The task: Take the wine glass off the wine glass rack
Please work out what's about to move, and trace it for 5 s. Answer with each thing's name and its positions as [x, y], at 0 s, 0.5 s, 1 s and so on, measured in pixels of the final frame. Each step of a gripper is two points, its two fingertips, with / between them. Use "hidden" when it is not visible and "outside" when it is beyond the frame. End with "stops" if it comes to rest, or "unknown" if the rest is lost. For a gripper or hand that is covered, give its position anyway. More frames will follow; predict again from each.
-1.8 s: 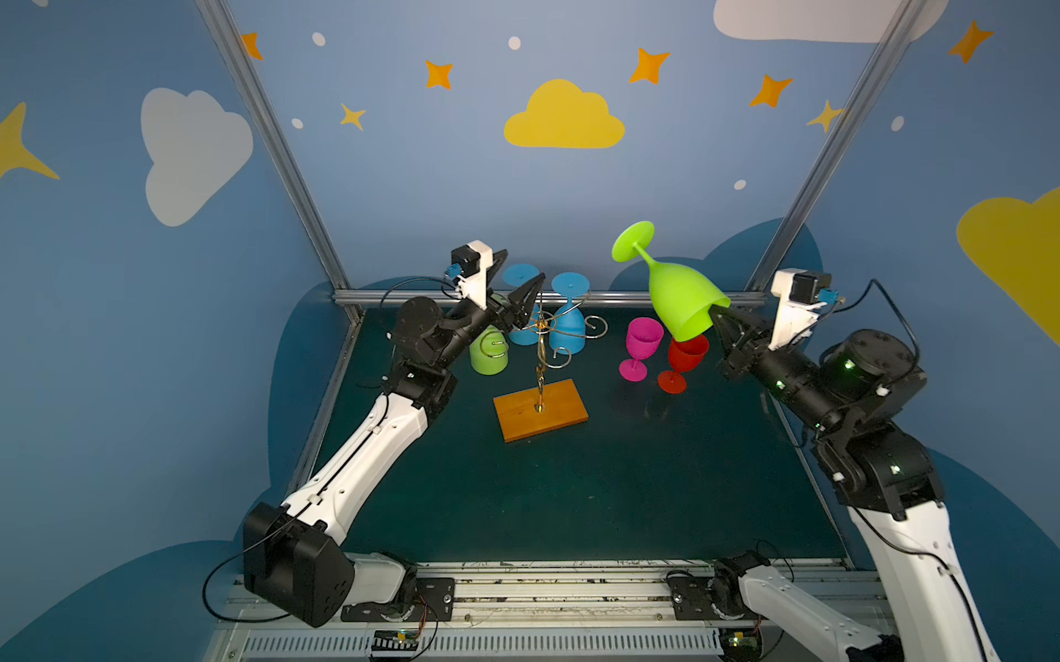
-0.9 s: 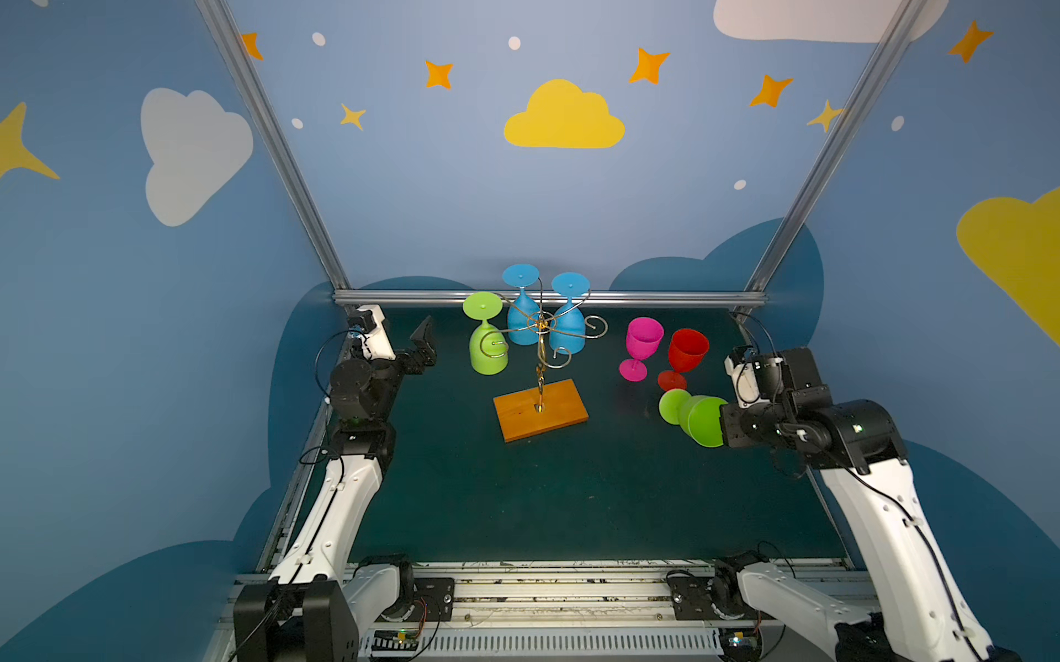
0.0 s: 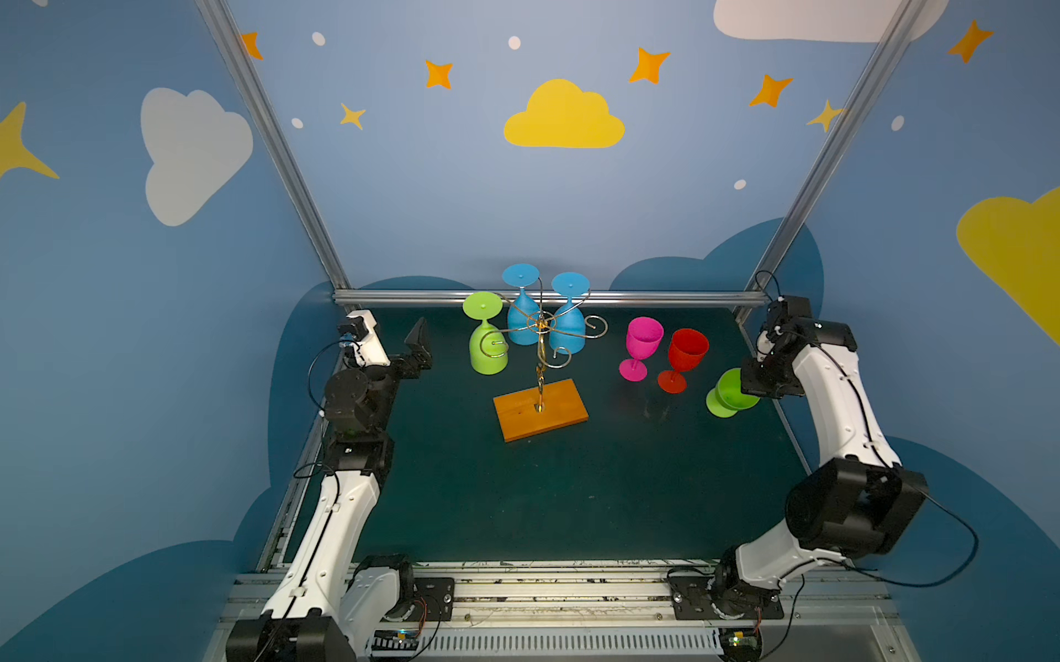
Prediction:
green wine glass: [732, 392] [722, 372] stops
left gripper: [422, 319]/[427, 339] [421, 319]/[426, 339] [421, 319]/[426, 339] [418, 319]/[423, 339] [417, 316]/[422, 334] [416, 309]/[422, 326] [416, 303]/[422, 318] [439, 305]/[442, 313] [458, 302]/[457, 309] [469, 299]/[466, 306] [474, 299]/[471, 305]
right gripper: [740, 382]/[740, 376] [734, 357]/[737, 353] [732, 357]/[735, 353] [737, 359]/[741, 348] [722, 362]/[727, 348] [694, 368]/[702, 356] [666, 373]/[677, 364] [646, 382]/[665, 374] [635, 384]/[659, 376] stops

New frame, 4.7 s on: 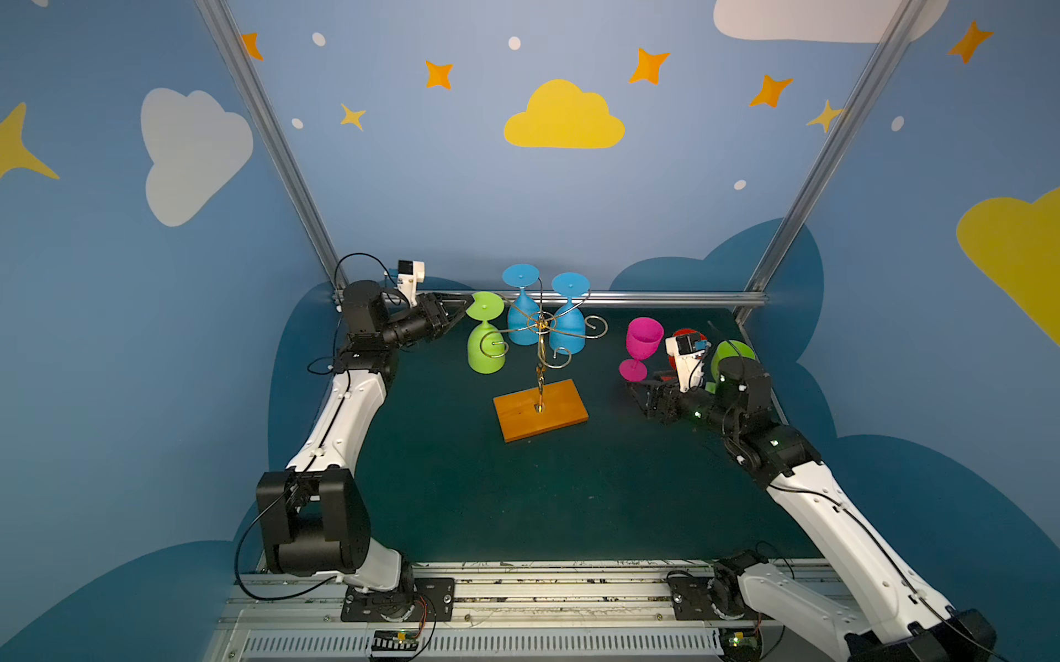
green wine glass: [487, 336] [488, 328] [489, 321] [488, 315] [492, 312] [499, 310] [502, 318] [491, 330] [444, 319] [417, 270] [449, 241]
left gripper: [474, 298]/[470, 305] [474, 299]/[472, 305] [471, 296]/[469, 301] [468, 289]/[466, 295] [474, 285]/[472, 291] [485, 282]/[484, 287] [487, 292]/[485, 297] [475, 304]/[473, 309] [423, 295]/[422, 301] [390, 248]/[390, 255] [416, 217]/[416, 223]
right gripper: [628, 386]/[654, 377] [628, 386]/[654, 377] [628, 386]/[654, 377] [629, 386]/[654, 377] [630, 385]/[655, 377] [631, 384]/[657, 376] [631, 384]/[658, 376] [632, 384]/[659, 376] [635, 383]/[661, 375] [636, 371]/[666, 361] [631, 354]/[664, 336]

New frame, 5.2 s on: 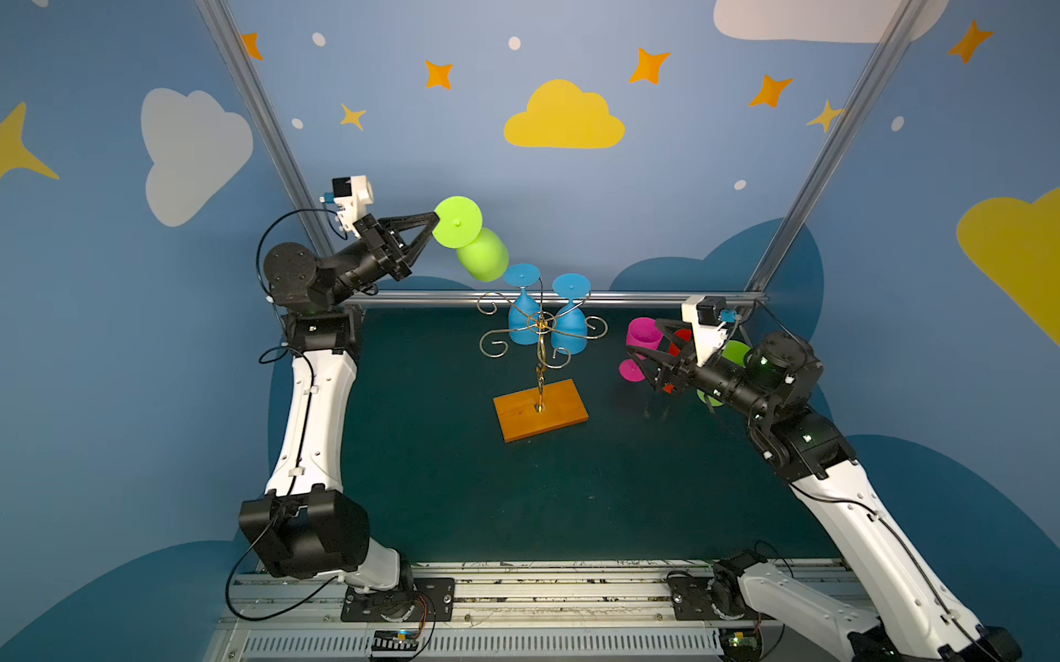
green wine glass: [472, 240] [508, 251] [545, 263] [571, 271] [571, 271] [571, 271] [571, 271] [606, 277] [630, 298] [621, 309] [603, 318]
left gripper: [437, 215]/[437, 220] [476, 224]/[476, 229] [515, 233]/[515, 238] [545, 240]/[545, 245] [547, 240]/[547, 245] [547, 240]/[547, 245] [547, 237]/[547, 243] [547, 232]/[549, 246] [547, 247]/[551, 254] [552, 261]/[560, 281] [564, 270]/[571, 294]
right gripper: [628, 348]/[661, 324] [608, 332]/[640, 304] [588, 316]/[620, 283] [570, 301]/[601, 265] [556, 301]/[593, 268] [555, 303]/[590, 268] [555, 300]/[588, 272] [581, 308]/[621, 283] [610, 327]/[648, 312] [606, 334]/[641, 322] [589, 342]/[623, 330]

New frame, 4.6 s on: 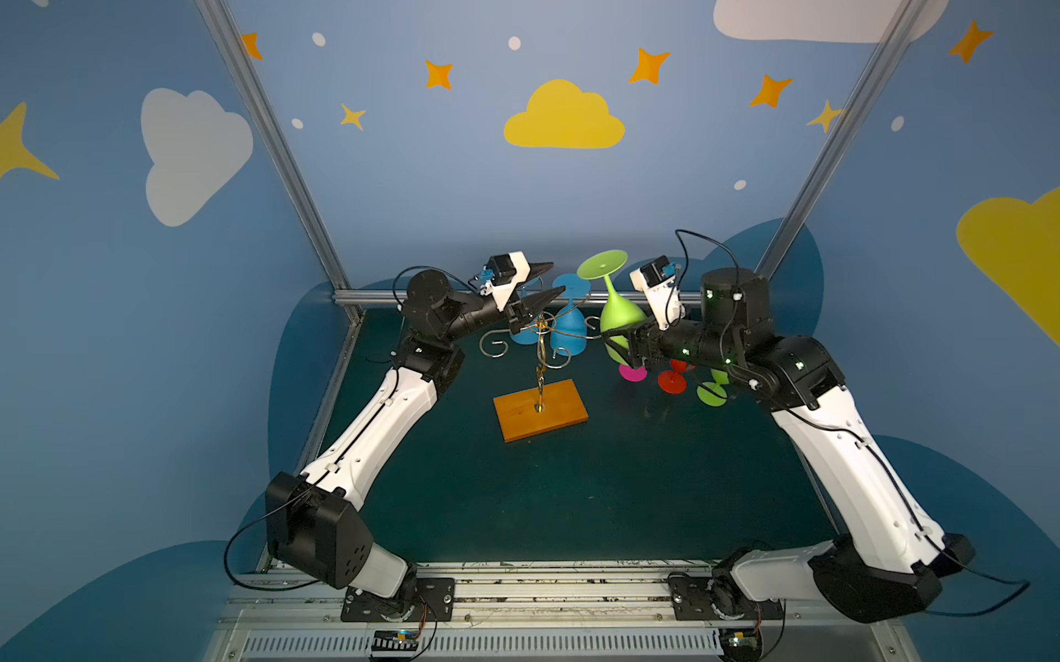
green wine glass: [618, 311] [599, 320] [598, 323] [606, 312] [602, 307] [601, 312] [606, 310] [631, 310] [694, 336] [664, 386] [641, 389]
left gripper: [553, 265]/[563, 290] [566, 272]/[573, 294] [566, 276]/[571, 284] [559, 275]/[564, 278] [550, 276]/[554, 280] [549, 282]/[553, 285] [545, 283]/[554, 291] [515, 280]/[539, 294] [440, 282]/[478, 287] [437, 315]/[442, 324] [435, 329]/[440, 338]
right gripper: [603, 336]/[638, 324] [584, 344]/[619, 331] [582, 345]/[617, 333] [598, 341]/[639, 326] [645, 348]/[679, 328] [639, 330]/[665, 321] [636, 315]/[651, 311] [661, 317]/[670, 313] [726, 344]/[734, 340] [681, 380]/[685, 374] [650, 372]/[655, 365]

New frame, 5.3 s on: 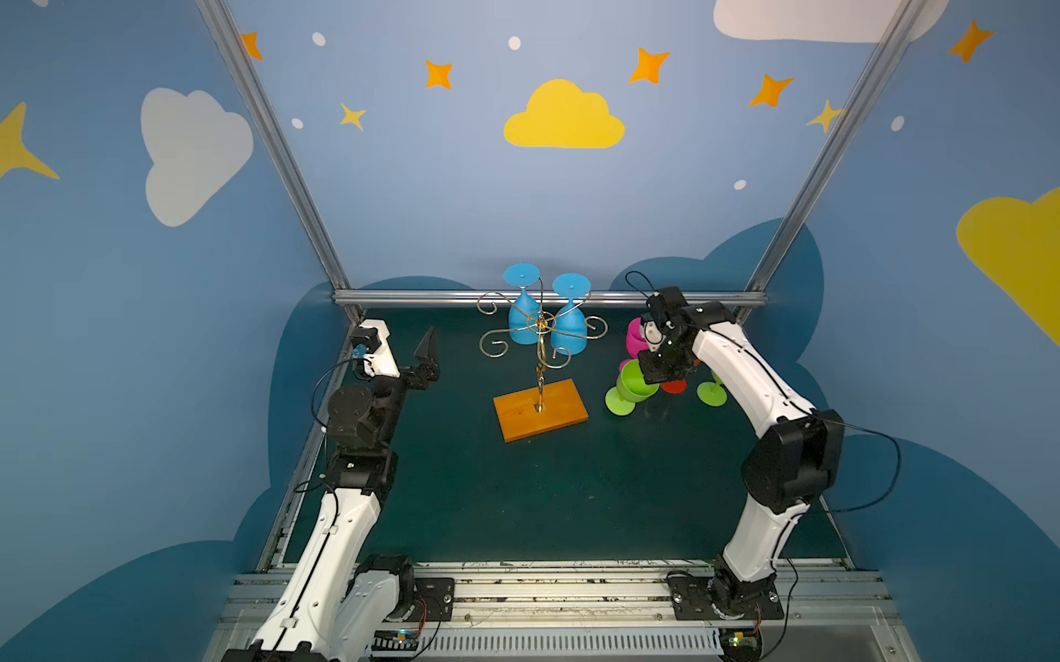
left gripper: [431, 328]/[436, 338] [426, 328]/[431, 338] [411, 320]/[417, 330] [417, 292]/[423, 301] [454, 253]/[455, 261] [497, 249]/[492, 262] [511, 259]/[507, 267] [523, 266]/[520, 271] [521, 265]/[519, 270] [523, 260]/[521, 265] [527, 256]/[525, 261]
right gripper: [639, 366]/[644, 359] [638, 361]/[644, 354] [649, 360]/[656, 344] [661, 374]/[673, 366] [670, 381]/[684, 375] [676, 383]/[691, 378] [678, 386]/[694, 382] stops

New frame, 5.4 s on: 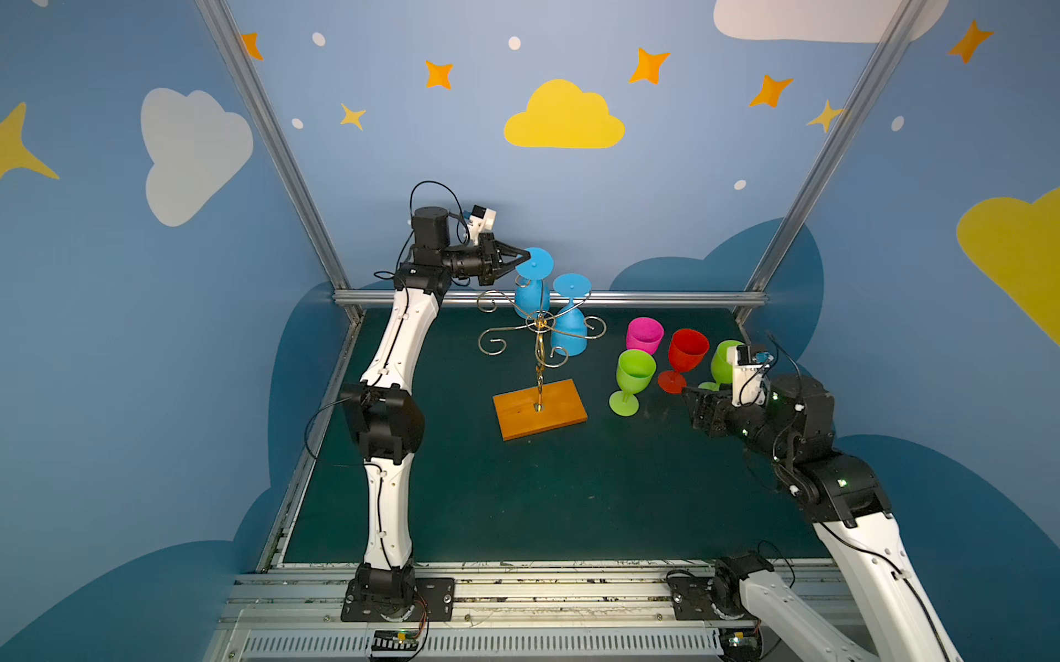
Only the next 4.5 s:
blue wine glass: [532, 285] [529, 288] [527, 292] [523, 294] [518, 295] [512, 294] [500, 291] [472, 275] [452, 238] [484, 230]
left gripper: [530, 253]/[528, 258] [529, 257]/[527, 263] [527, 261]/[525, 267] [522, 264]/[520, 269] [516, 264]/[514, 269] [510, 263]/[509, 268] [499, 260]/[497, 265] [466, 246]/[464, 251] [434, 209]/[434, 214] [461, 199]/[461, 205]
right gripper: [684, 391]/[701, 389] [684, 391]/[701, 389] [684, 391]/[701, 389] [684, 391]/[701, 389] [684, 391]/[701, 389] [684, 392]/[701, 390] [686, 396]/[703, 393] [685, 394]/[704, 392] [672, 378]/[703, 373] [642, 361]/[673, 332]

